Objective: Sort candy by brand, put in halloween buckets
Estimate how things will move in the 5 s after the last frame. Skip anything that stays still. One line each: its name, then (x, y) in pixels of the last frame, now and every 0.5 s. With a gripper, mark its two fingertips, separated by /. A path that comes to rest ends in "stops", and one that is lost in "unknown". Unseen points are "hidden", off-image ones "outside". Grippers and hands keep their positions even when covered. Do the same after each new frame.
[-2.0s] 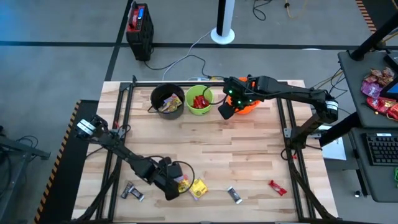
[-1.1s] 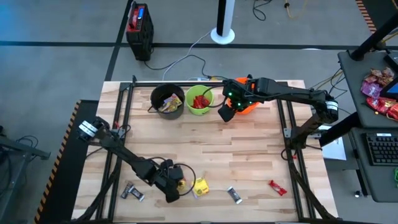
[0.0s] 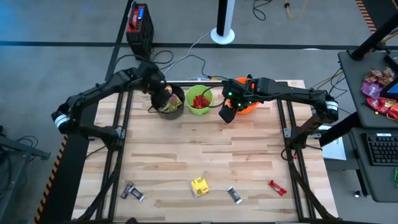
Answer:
yellow and pink candy packet: (166, 93) (170, 101) stops
brown and silver chocolate bar: (234, 195) (234, 195) (234, 195) (234, 195) hidden hidden hidden hidden (246, 100) hidden hidden
robot's left gripper: (166, 92)/(166, 92) (167, 95)/(170, 98) (185, 121)/(186, 127) (178, 135)/(178, 142) (174, 136)/(175, 143) (174, 136)/(175, 143) (174, 133)/(175, 140) (174, 133)/(175, 140) (173, 132)/(175, 139) (172, 125)/(175, 131) (173, 119)/(176, 125)
robot's right gripper: (224, 112)/(230, 106) (228, 124)/(233, 118) (236, 171)/(243, 165) (239, 208)/(243, 198) (230, 201)/(235, 193) (233, 201)/(237, 193) (232, 194)/(232, 193) (219, 164)/(219, 164) (244, 97)/(245, 97) (243, 95)/(249, 93) (252, 161)/(256, 155)

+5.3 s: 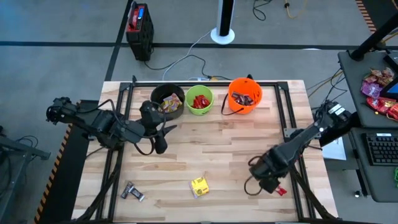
red candy bar: (277, 188) (277, 188) (273, 189) (243, 160) (211, 97) (200, 91) (199, 100) stops
robot's left gripper: (174, 119)/(177, 125) (174, 119)/(176, 125) (174, 119)/(177, 125) (174, 119)/(177, 124) (174, 124)/(177, 129) (163, 146)/(166, 150) (153, 155)/(157, 157) (139, 186)/(144, 188) (131, 188)/(135, 189) (130, 192)/(134, 193) (142, 188)/(145, 189)
robot's right gripper: (278, 184)/(283, 178) (275, 189)/(280, 184) (272, 191)/(273, 189) (238, 164)/(238, 164) (202, 89)/(203, 88) (196, 89)/(199, 87) (197, 88)/(201, 83) (195, 98)/(199, 92) (197, 104)/(201, 98) stops

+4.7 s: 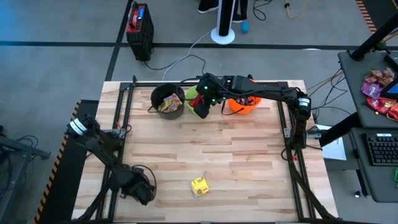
robot's left gripper: (130, 194)/(134, 194) (141, 182)/(144, 184) (145, 183)/(151, 185) (151, 178)/(150, 185) (148, 178)/(146, 185) (146, 180)/(143, 187) (147, 181)/(146, 183) (155, 179)/(155, 180) (176, 147)/(176, 148) (183, 146)/(183, 147) (185, 143)/(186, 144)
robot's right gripper: (197, 105)/(201, 100) (197, 105)/(201, 100) (197, 105)/(201, 100) (198, 111)/(202, 105) (204, 121)/(208, 115) (204, 123)/(208, 118) (204, 124)/(208, 119) (208, 134)/(212, 128) (186, 147)/(190, 143) (185, 145)/(189, 141) (187, 143)/(187, 143)

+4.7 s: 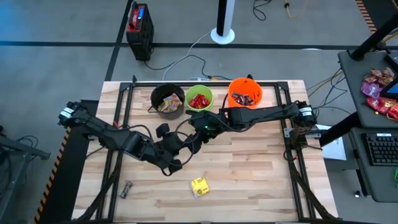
brown and silver chocolate bar: (126, 190) (126, 190) (126, 190) (126, 190) (126, 190) (126, 190) (126, 189) (126, 189) hidden (155, 133) (159, 133)
robot's left gripper: (185, 145)/(185, 145) (185, 144)/(186, 147) (176, 145)/(180, 152) (173, 150)/(177, 156) (136, 174)/(141, 179) (126, 181)/(131, 184) (127, 184)/(132, 187) (130, 184)/(132, 185) (147, 177)/(149, 179) (155, 132)/(157, 134) (156, 129)/(157, 133)
robot's right gripper: (185, 145)/(189, 141) (188, 143)/(188, 143) (226, 98)/(226, 98) (245, 87)/(249, 85) (235, 90)/(243, 85) (226, 93)/(234, 88) (226, 94)/(233, 89) (225, 94)/(232, 90) (223, 97)/(230, 92) (196, 127)/(199, 117) (175, 143)/(174, 131)

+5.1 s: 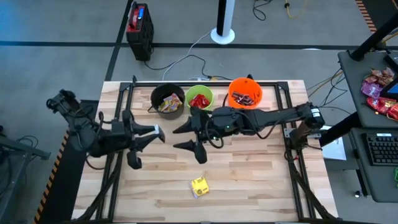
brown and silver chocolate bar: (160, 133) (172, 133) (178, 131) (191, 125) (235, 99) (243, 97) stops
robot's left gripper: (158, 128)/(159, 133) (172, 128)/(173, 133) (175, 130)/(176, 134) (165, 115)/(168, 124) (165, 115)/(168, 123) (172, 142)/(174, 150) (182, 173)/(182, 182) (197, 184)/(198, 191) (194, 183)/(196, 188) (195, 186)/(195, 186) (192, 181)/(196, 188)
robot's right gripper: (174, 144)/(174, 131) (174, 143)/(174, 131) (174, 139)/(174, 137) (194, 116)/(194, 115) (241, 87)/(243, 87) (236, 94)/(244, 90) (229, 123)/(238, 117) (232, 137)/(240, 127) (236, 144)/(242, 132) (236, 145)/(242, 133) (233, 147)/(238, 134)

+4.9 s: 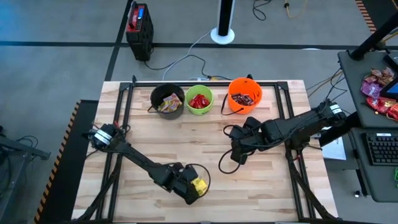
yellow candy packet: (198, 187) (199, 188) (200, 186) (198, 182) (195, 177) (195, 177) (195, 177) (194, 176) (193, 175) (200, 170) (204, 157)
robot's left gripper: (192, 182)/(194, 187) (192, 180)/(197, 189) (192, 181)/(194, 185) (188, 180)/(188, 180) (188, 174)/(188, 174) (188, 175)/(188, 175) (185, 170)/(187, 174) (188, 178)/(189, 181) (189, 178)/(190, 181) (190, 175)/(191, 178) (190, 164)/(191, 167)
robot's right gripper: (233, 146)/(238, 134) (233, 147)/(238, 135) (233, 147)/(238, 135) (232, 150)/(237, 138) (213, 174)/(216, 166) (205, 175)/(209, 169) (200, 177)/(204, 171) (197, 180)/(201, 175) (196, 179)/(199, 175) (200, 174)/(200, 174) (208, 163)/(208, 162)

